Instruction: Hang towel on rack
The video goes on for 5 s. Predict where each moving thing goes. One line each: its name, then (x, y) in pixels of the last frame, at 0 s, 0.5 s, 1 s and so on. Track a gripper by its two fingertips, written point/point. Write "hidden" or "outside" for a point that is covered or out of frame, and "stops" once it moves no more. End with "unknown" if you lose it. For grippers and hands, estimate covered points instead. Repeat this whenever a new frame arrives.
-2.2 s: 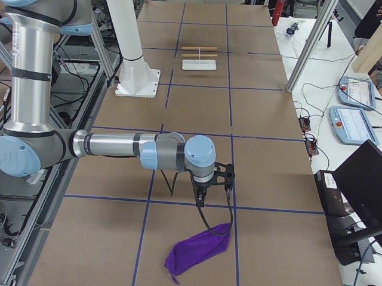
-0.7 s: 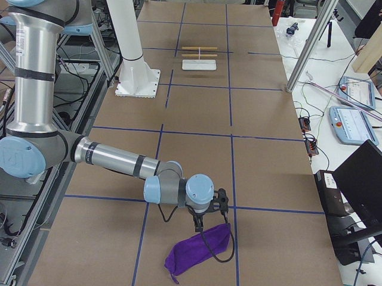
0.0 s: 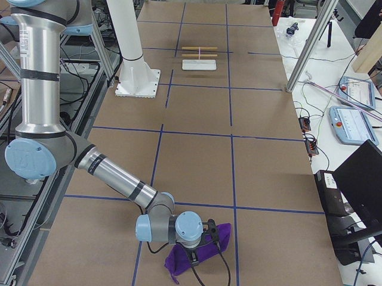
purple towel: (197, 250) (197, 250) (197, 249) (200, 246) (217, 213) (234, 178) (243, 141) (245, 100) (240, 78) (229, 70) (219, 62)
robot's left gripper: outside outside outside outside outside outside outside (234, 4)/(232, 7) (232, 27)/(233, 27) (227, 37)/(231, 36) (224, 46)/(230, 44)
robot's right gripper: (189, 236)/(194, 258) (191, 237)/(196, 259) (191, 239)/(195, 256) (198, 242)/(198, 244) (212, 226)/(212, 227) (239, 180)/(239, 181) (255, 124)/(256, 125) (255, 84)/(256, 85) (237, 59)/(237, 60) (222, 53)/(222, 54) (218, 51)/(218, 51)

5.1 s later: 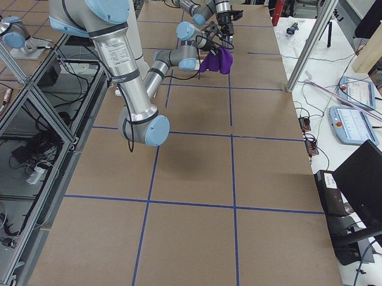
purple towel: (217, 61) (216, 59) (216, 59) (215, 59) (221, 63) (222, 62) (216, 58) (210, 54) (206, 54) stops
robot's left gripper: (224, 47)/(230, 45) (225, 51)/(231, 49) (223, 54)/(229, 52) (226, 55)/(227, 55) (226, 54)/(226, 53) (225, 49)/(225, 49) (222, 44)/(223, 44) (214, 41)/(214, 41) (210, 40)/(210, 40) (207, 37)/(207, 37) (202, 37)/(202, 37)
robot's right gripper: (218, 50)/(218, 51) (216, 48)/(217, 48) (216, 47)/(217, 48) (216, 48)/(216, 48) (211, 48)/(214, 52) (203, 66)/(209, 79) (211, 92)/(213, 107) (209, 115)/(212, 129) (209, 135)/(214, 149) (211, 139)/(216, 154) (211, 141)/(216, 156)

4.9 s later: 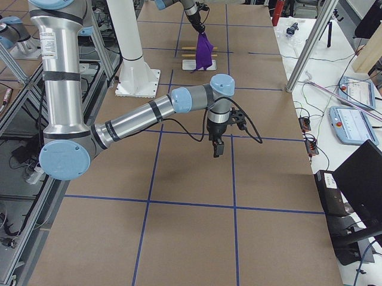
robot's left gripper: (203, 37)/(203, 37) (199, 37)/(202, 39) (205, 25)/(207, 31) (220, 6)/(218, 14) outside/(220, 1) outside outside/(217, 1) outside stops
robot's right gripper: (211, 140)/(216, 156) (210, 144)/(214, 160) (206, 147)/(210, 163) (204, 153)/(206, 171) (203, 165)/(204, 185) (200, 167)/(200, 189) (199, 170)/(198, 192) (199, 173)/(198, 195) (200, 175)/(199, 197) (202, 180)/(202, 202) (204, 181)/(204, 204)

